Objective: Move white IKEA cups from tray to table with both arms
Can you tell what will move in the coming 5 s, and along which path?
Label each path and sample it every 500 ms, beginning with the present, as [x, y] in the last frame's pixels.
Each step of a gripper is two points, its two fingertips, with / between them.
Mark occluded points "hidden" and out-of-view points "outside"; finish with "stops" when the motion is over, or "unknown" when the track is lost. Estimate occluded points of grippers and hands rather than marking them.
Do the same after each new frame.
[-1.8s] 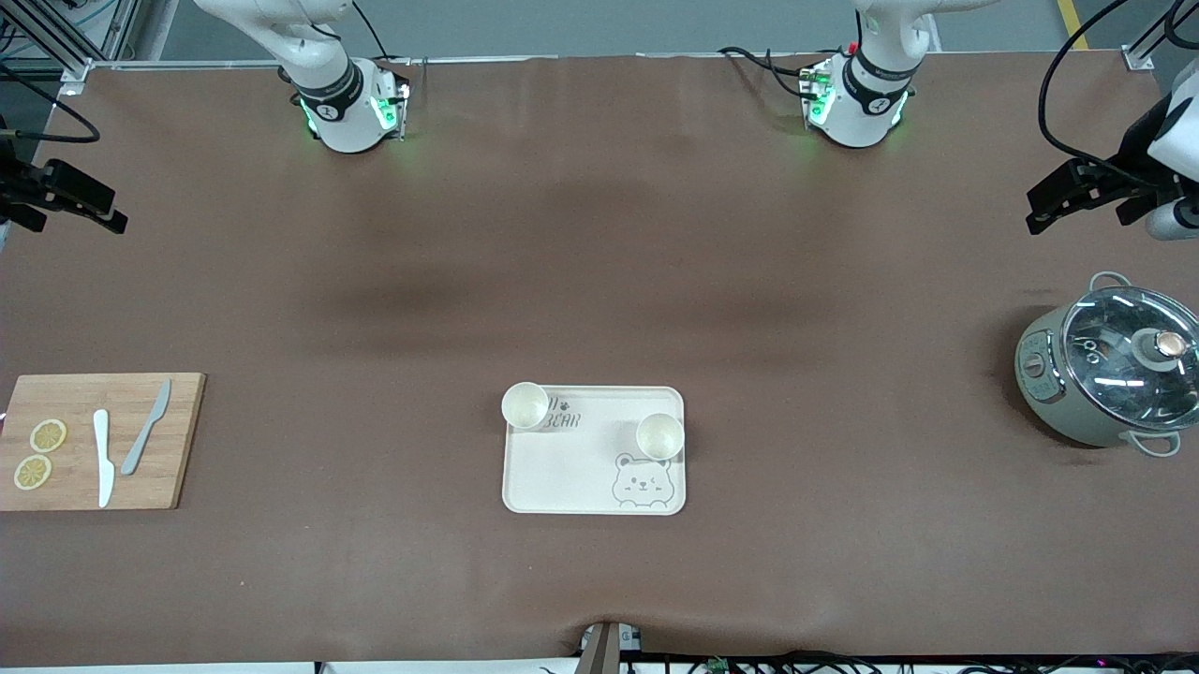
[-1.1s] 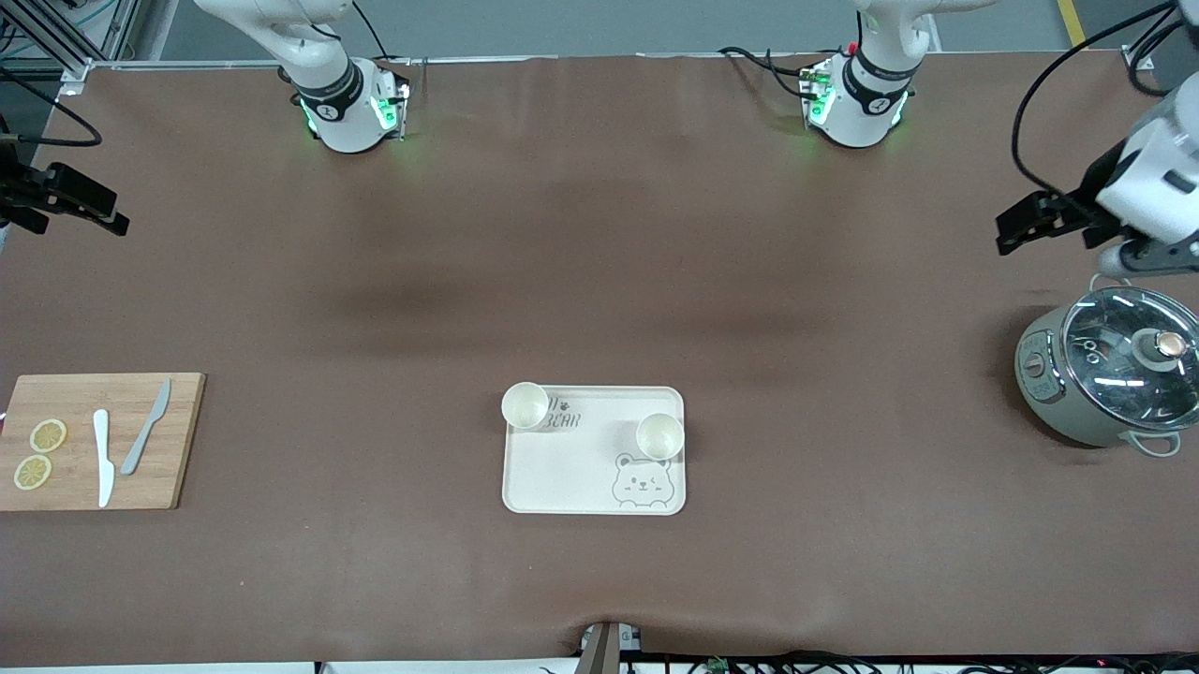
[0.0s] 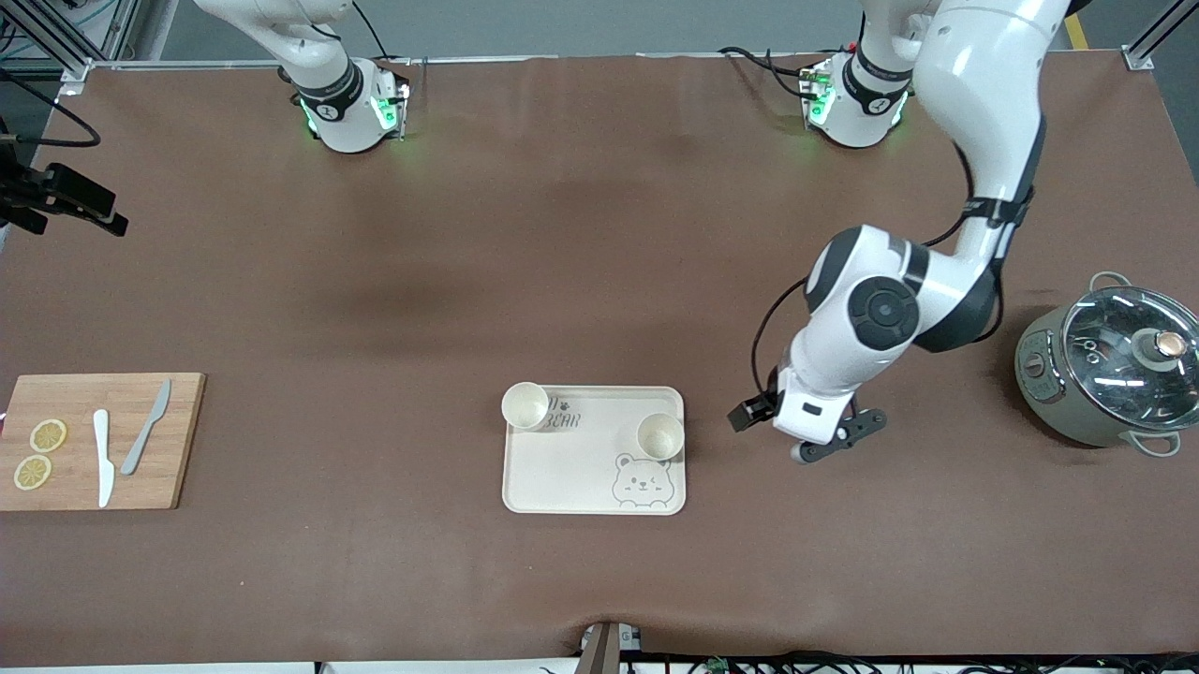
white cup: [659, 436] [659, 436] [659, 436] [661, 435] [690, 439] [745, 430] [802, 410] [854, 393] stops
robot's left gripper: [741, 424]/[789, 401] [685, 444]/[728, 421] [667, 431]/[703, 413] [666, 426]/[680, 419] [694, 441]/[695, 440] [763, 414]/[764, 413] [822, 392]/[823, 391] [867, 388]/[868, 387] [876, 398]/[902, 382] [898, 401]/[941, 375] [939, 395]/[989, 372]
robot's right gripper: [47, 228]/[123, 229] [46, 231]/[122, 232] [45, 234]/[122, 234] [28, 266]/[106, 266] [88, 346]/[156, 346] [199, 417]/[259, 413] [295, 438]/[350, 431] [346, 434]/[396, 430] [449, 400]/[498, 409] [459, 396]/[507, 408] [472, 388]/[517, 401]

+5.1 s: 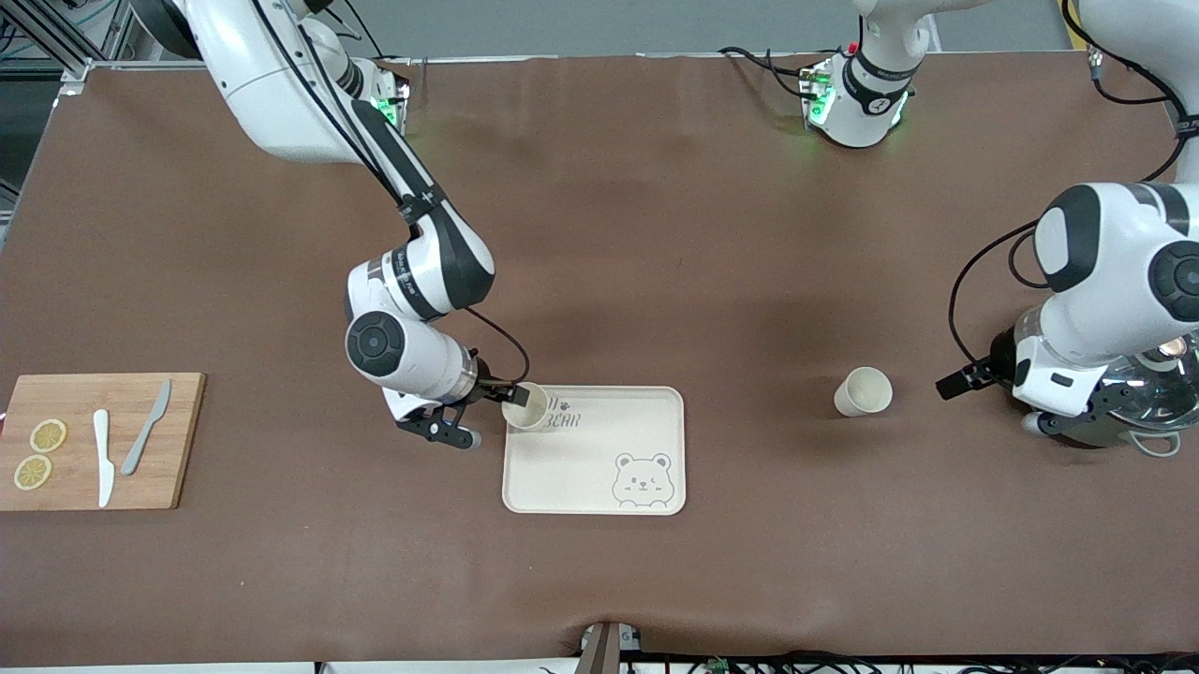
white cup: [526, 406] [523, 404] [515, 403] [451, 391] [382, 373] [339, 357] [296, 342] [278, 336] stops
robot's left gripper: [944, 393]/[994, 370] [970, 377]/[1026, 357] [1008, 378]/[1067, 361] [1028, 365]/[1092, 348] [1039, 353]/[1107, 337] [1064, 344]/[1135, 328] [1080, 332]/[1154, 315] [1081, 306]/[1157, 291] [1059, 255]/[1139, 244] [1079, 224]/[1161, 215] [1059, 225]/[1140, 218]
robot's right gripper: [477, 386]/[520, 399] [500, 390]/[508, 392] [504, 396]/[504, 396] [440, 383]/[441, 383] [320, 352]/[321, 353] [236, 345]/[237, 345] [251, 335]/[252, 334] [250, 339]/[251, 338] [228, 335]/[258, 330] [182, 393]/[238, 378] [110, 403]/[180, 382]

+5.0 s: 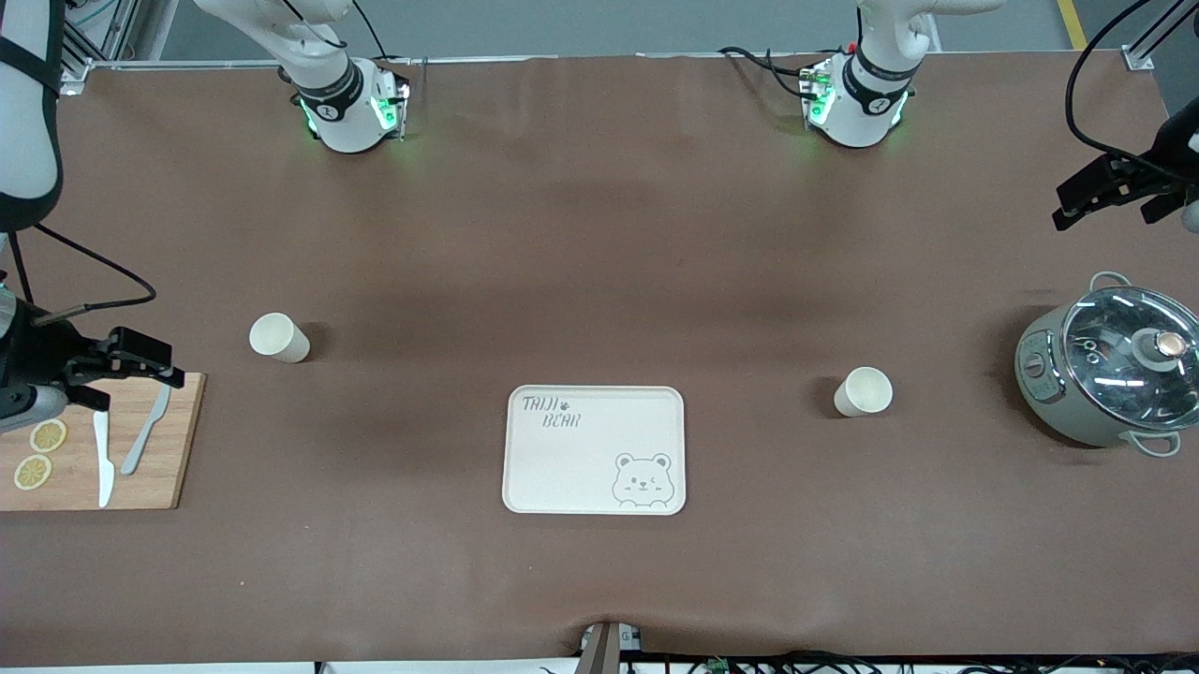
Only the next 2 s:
robot's left gripper: [1059, 225]/[1140, 218] [1039, 222]/[1120, 217] stops
robot's right gripper: [110, 403]/[180, 382] [55, 276]/[132, 263] [74, 246]/[146, 238] [88, 249]/[163, 237] [96, 243]/[170, 240]

